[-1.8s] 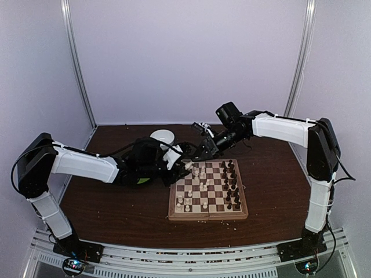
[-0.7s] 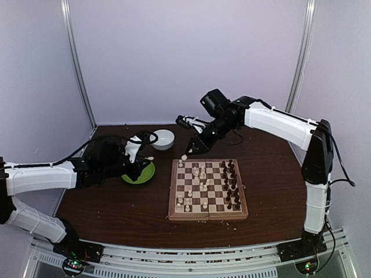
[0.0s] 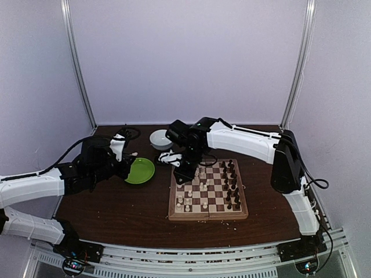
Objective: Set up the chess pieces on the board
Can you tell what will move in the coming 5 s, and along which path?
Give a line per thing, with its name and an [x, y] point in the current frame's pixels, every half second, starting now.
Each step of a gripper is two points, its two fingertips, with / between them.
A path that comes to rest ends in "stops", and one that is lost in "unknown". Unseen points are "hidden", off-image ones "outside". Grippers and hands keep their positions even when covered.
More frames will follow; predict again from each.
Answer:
white chess bishop: [133, 155] [133, 155] [133, 156] [134, 157] [134, 157] [139, 157] [155, 152] [181, 136] [186, 132] stops
robot's left gripper: [131, 155]/[134, 157] [130, 156]/[133, 158] [130, 157]/[133, 158] [131, 158]/[134, 159] [131, 158]/[134, 159] [132, 159]/[134, 160] [153, 153]/[156, 154] [180, 136]/[181, 138] [184, 133]/[185, 134] stops
robot's right gripper: [180, 182]/[181, 180] [180, 184]/[181, 181] [180, 185]/[181, 183] [179, 186]/[181, 182] [179, 187]/[181, 182] [178, 189]/[180, 183] [193, 149]/[198, 144] [189, 146]/[191, 150] [187, 121]/[185, 129] [187, 124]/[186, 130] [184, 129]/[184, 132]

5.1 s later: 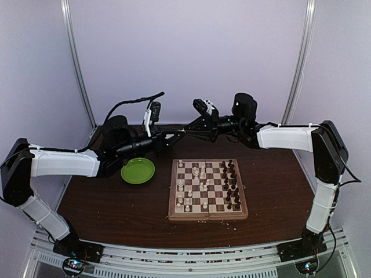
white chess bishop: [185, 131] [183, 146] [186, 177] [185, 188] [181, 188] [179, 190] stops
robot's left gripper: [182, 132]/[183, 133] [159, 134]/[167, 140] [116, 118]/[126, 122] [114, 121]/[124, 126] [114, 122]/[124, 126] [115, 122]/[124, 126] [115, 122]/[125, 126] [115, 122]/[125, 126] [119, 125]/[128, 129] [164, 139]/[171, 145] [202, 161]/[206, 166]
robot's right gripper: [184, 130]/[184, 132] [185, 130]/[186, 130] [185, 176]/[186, 174] [185, 187]/[185, 185] [182, 189]/[183, 187] [179, 189]/[179, 187] [180, 193]/[181, 190] [180, 194]/[182, 189] [179, 180]/[181, 174] [236, 158]/[239, 154] [246, 150]/[249, 146]

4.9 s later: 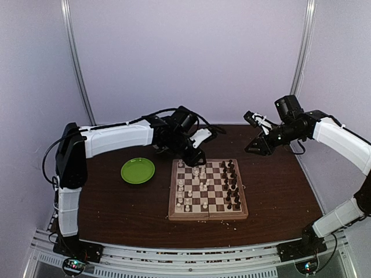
white chess queen: [197, 173] [197, 173] [197, 173] [197, 173] [196, 174] [187, 173] [181, 177] stops
robot's left gripper: [200, 158]/[205, 164] [198, 168]/[201, 173] [198, 171]/[201, 175] [196, 172]/[199, 176] [196, 173]/[198, 176] [187, 169]/[188, 171] [182, 172]/[183, 174] [182, 177]/[183, 179] [180, 175]/[183, 180] [179, 175]/[183, 179] [183, 163]/[188, 170]
robot's right gripper: [246, 150]/[249, 146] [245, 151]/[249, 147] [244, 152]/[248, 148] [244, 154]/[247, 149] [244, 155]/[247, 151] stops

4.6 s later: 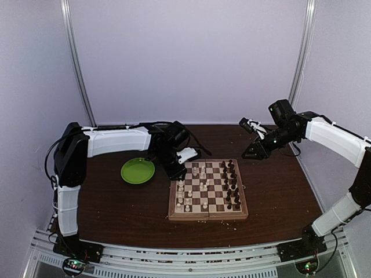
white chess bishop: [194, 171] [194, 171] [194, 171] [189, 171] [183, 172] [180, 172] stops
robot's left gripper: [179, 174]/[183, 180] [186, 156]/[192, 163] [192, 163]/[197, 170] [195, 169]/[197, 172] [185, 170]/[186, 171] [180, 169]/[182, 170] [181, 171]/[182, 173] [181, 171]/[184, 174] [181, 166]/[186, 171] [194, 151]/[201, 156] [200, 164]/[206, 168]

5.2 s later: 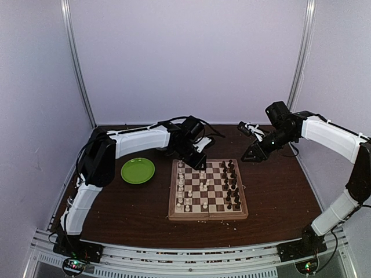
white chess knight: [203, 170] [196, 164] [181, 166] stops
robot's left gripper: [202, 167]/[205, 169] [196, 161]/[197, 162] [181, 163]/[182, 163] [182, 165]/[183, 165] [181, 165]/[184, 167] [181, 164]/[184, 167] [175, 137]/[181, 143] [142, 103]/[155, 111] [108, 89]/[131, 96] stops
robot's right gripper: [242, 160]/[245, 156] [242, 160]/[245, 156] [242, 160]/[245, 157] [242, 160]/[245, 157] [242, 160]/[245, 157] [242, 161]/[245, 157] [242, 156]/[245, 152] [236, 114]/[247, 100] [204, 150]/[206, 141] [193, 192]/[194, 191] [194, 196]/[194, 195]

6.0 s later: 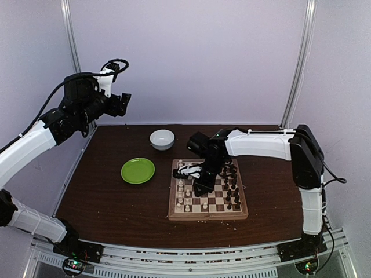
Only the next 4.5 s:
white chess pawn: [205, 205] [205, 205] [205, 205] [203, 203] [203, 202] [203, 202] [202, 200] [192, 187] [188, 185] [189, 188]
robot's left gripper: [109, 89]/[130, 96] [111, 91]/[132, 98] [112, 91]/[133, 99] [112, 92]/[133, 99] [117, 93]/[136, 101] [150, 118]/[160, 124] [150, 117]/[161, 122] stops
robot's right gripper: [197, 196]/[197, 194] [206, 205]/[207, 193] [205, 206]/[206, 200] [193, 187]/[194, 184] [204, 196]/[204, 187] [204, 202]/[204, 194] [203, 203]/[203, 200] [189, 177]/[189, 175] [189, 186]/[190, 183] [191, 188]/[191, 186]

